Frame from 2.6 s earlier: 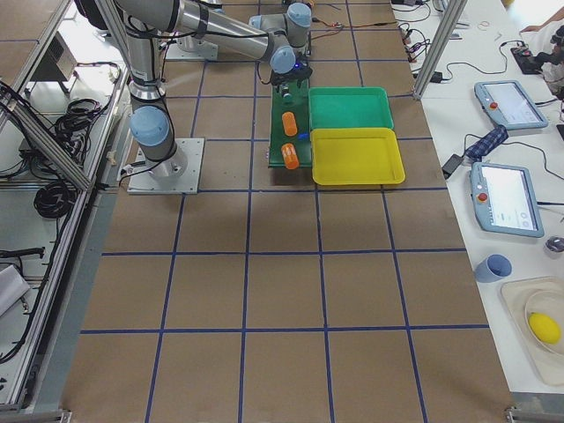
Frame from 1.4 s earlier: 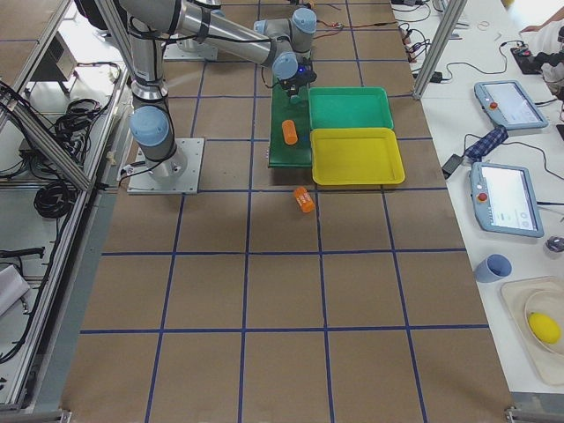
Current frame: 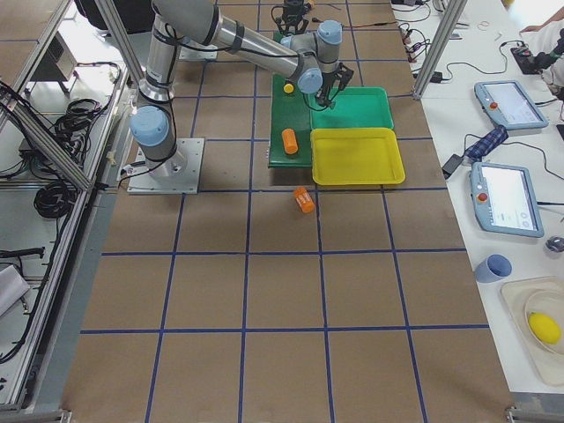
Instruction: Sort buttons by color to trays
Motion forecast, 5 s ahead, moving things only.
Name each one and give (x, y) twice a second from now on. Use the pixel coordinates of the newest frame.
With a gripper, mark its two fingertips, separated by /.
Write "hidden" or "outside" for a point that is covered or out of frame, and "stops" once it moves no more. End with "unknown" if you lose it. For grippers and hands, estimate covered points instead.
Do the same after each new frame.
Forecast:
yellow push button: (288, 86) (288, 90) (288, 92) (288, 95) (288, 98) (288, 102) (288, 105) (289, 108) (290, 110) (292, 112) (300, 117)
orange cylinder with white print: (304, 199) (304, 199) (304, 199) (304, 199) (304, 199) (302, 201) (298, 206) (292, 211) (285, 214) (277, 218) (274, 220)
plain orange cylinder: (289, 141) (289, 145) (290, 148) (290, 152) (290, 156) (293, 164) (300, 178) (304, 187) (303, 188) stops
robot's left gripper: (295, 48)/(287, 48) (296, 52)/(278, 51) (308, 28)/(289, 30) (309, 10)/(293, 13) (318, 2)/(301, 3) (315, 6)/(300, 2) (312, 12)/(299, 8) (312, 14)/(301, 12) (310, 10)/(303, 8) (308, 9)/(301, 8) (299, 29)/(291, 28)
robot's right gripper: (326, 102)/(322, 107) (330, 93)/(321, 107) (320, 77)/(306, 91) (311, 72)/(292, 82) (306, 79)/(286, 87) (302, 86)/(282, 91) (302, 98)/(281, 102) (301, 102)/(281, 106) (296, 106)/(276, 109) (291, 110)/(277, 112) (295, 109)/(288, 111)

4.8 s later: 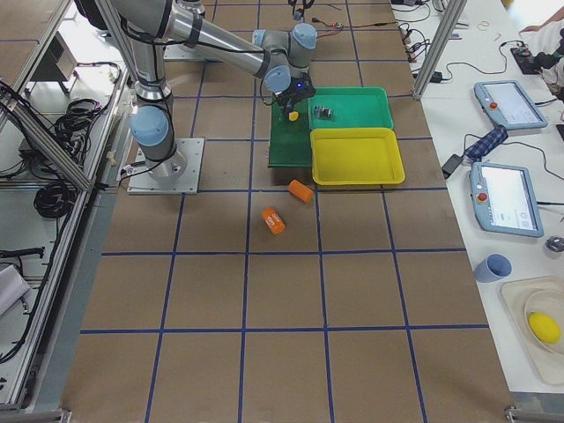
yellow push button: (293, 114) (311, 122) (328, 132) (338, 153) (347, 170) stops
green push button: hidden hidden hidden hidden (289, 84) (289, 88) (289, 92) (288, 95) (288, 99) (288, 103) (288, 106)
robot's left gripper: (303, 20)/(295, 18) (292, 42)/(283, 41) (286, 58)/(274, 58) (298, 44)/(279, 46) (296, 13)/(277, 18) outside outside outside outside outside outside
robot's right gripper: (290, 111)/(283, 113) (306, 108)/(300, 111) (326, 130)/(323, 135) (338, 154)/(336, 160) (344, 151)/(339, 162) (334, 123)/(325, 139) (315, 95)/(295, 108) (304, 90)/(281, 98) (299, 95)/(276, 100) (298, 104)/(276, 109) (296, 105)/(275, 109)

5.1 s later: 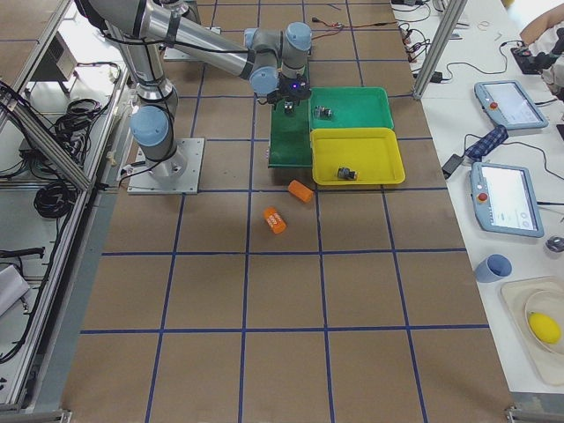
green push button: (288, 107) (288, 110) (289, 113) (294, 112) (300, 111) (317, 112) (328, 114) (329, 118) stops
yellow push button with blue base: hidden hidden hidden hidden hidden (278, 92) (278, 93) (278, 97) (277, 100) (277, 103) (277, 106)
robot's right gripper: (296, 106)/(275, 109) (299, 109)/(278, 113) (300, 112)/(279, 115) (298, 115)/(280, 118) (296, 116)/(289, 118) (322, 109)/(315, 113) (330, 108)/(326, 114) (331, 110)/(328, 116) (334, 98)/(327, 114) (315, 86)/(302, 99) (291, 87)/(282, 101)

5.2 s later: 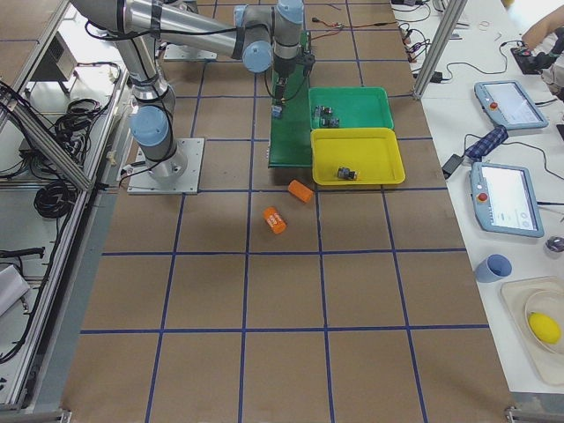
yellow push button with blue base: (277, 108) (277, 110) (277, 113) (277, 117) (277, 121) (279, 124) (284, 124) (306, 122) (327, 127) (342, 138) (354, 148)
robot's right gripper: (283, 90)/(279, 105) (275, 96)/(282, 111) (276, 103)/(289, 117) (274, 111)/(288, 125) (273, 116)/(287, 130) (273, 121)/(285, 133) (278, 124)/(285, 132) (304, 119)/(309, 127) (337, 127)/(339, 136) (349, 141)/(348, 150) (356, 141)/(354, 154)

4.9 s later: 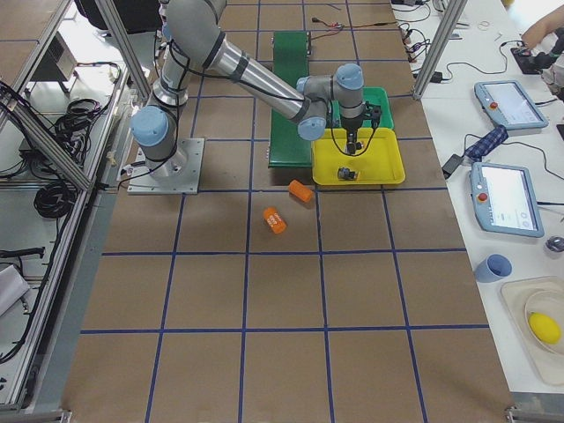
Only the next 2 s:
robot's right gripper: (355, 142)/(354, 154) (349, 124)/(347, 142) (309, 84)/(305, 102) (282, 68)/(279, 86) (281, 66)/(279, 83)

